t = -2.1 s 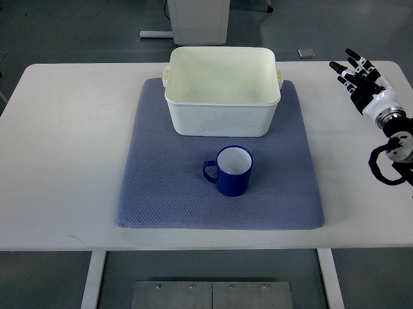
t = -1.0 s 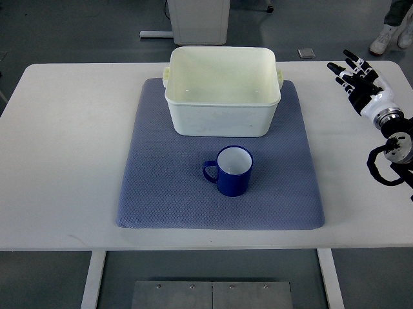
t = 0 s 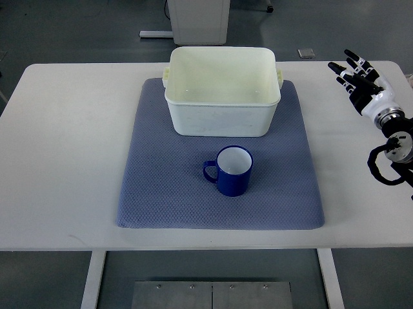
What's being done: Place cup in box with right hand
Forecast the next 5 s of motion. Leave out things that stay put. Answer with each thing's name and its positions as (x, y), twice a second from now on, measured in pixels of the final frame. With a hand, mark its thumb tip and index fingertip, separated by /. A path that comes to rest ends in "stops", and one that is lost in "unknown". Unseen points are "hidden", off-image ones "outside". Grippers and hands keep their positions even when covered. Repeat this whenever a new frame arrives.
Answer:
right robot hand: (329, 64)/(345, 51) (328, 62)/(344, 48) (329, 60)/(346, 46) (334, 55)/(353, 41) (343, 48)/(363, 34) (346, 62)/(365, 41) (351, 99)/(366, 65) (356, 135)/(367, 88) (340, 162)/(349, 109) (312, 183)/(317, 129) (284, 189)/(283, 145)

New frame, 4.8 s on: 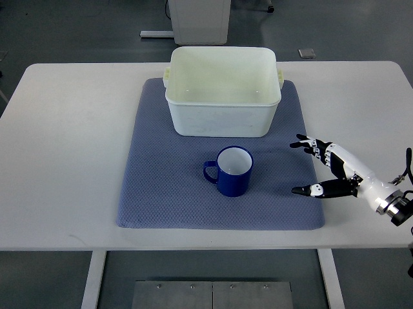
blue mug: (232, 171) (232, 171) (232, 171) (232, 171) (232, 171) (232, 171) (232, 171) (232, 171) (230, 171) (229, 166) (229, 162)
right robot hand: (292, 191)/(290, 145) (274, 187)/(273, 144) (261, 187)/(260, 144) (250, 188)/(250, 145) (242, 188)/(241, 145) (233, 187)/(232, 144) (223, 188)/(223, 146) (220, 188)/(221, 147) (217, 185)/(216, 149) (214, 176)/(215, 141) (214, 172)/(215, 136)

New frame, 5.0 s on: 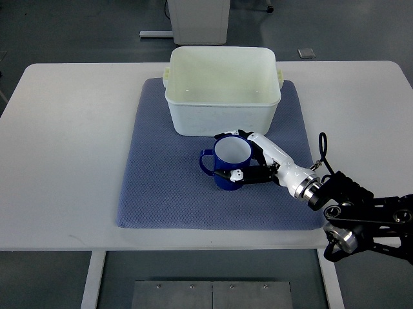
blue mug: (229, 162) (230, 154) (213, 109) (203, 79) (209, 62) (225, 49) (237, 43) (239, 46) (241, 51) (242, 74) (244, 94)
right robot hand: (214, 172)/(215, 136) (216, 166)/(214, 127) (196, 120)/(197, 79) (184, 86)/(189, 49) (190, 65)/(199, 35) (207, 49)/(218, 23) (219, 42)/(230, 17) (221, 45)/(232, 20) (224, 50)/(235, 25) (225, 56)/(235, 27) (223, 58)/(234, 26)

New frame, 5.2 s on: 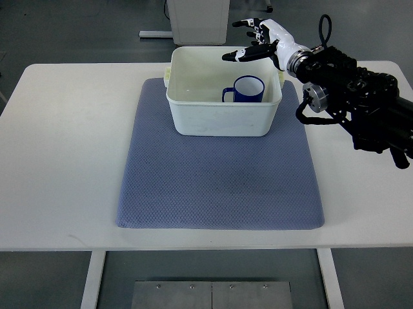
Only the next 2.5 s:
right robot hand: (223, 57)/(233, 24) (235, 49)/(246, 18) (273, 38)/(288, 13) (319, 43)/(335, 28) (340, 66)/(355, 55) (341, 87)/(354, 78)

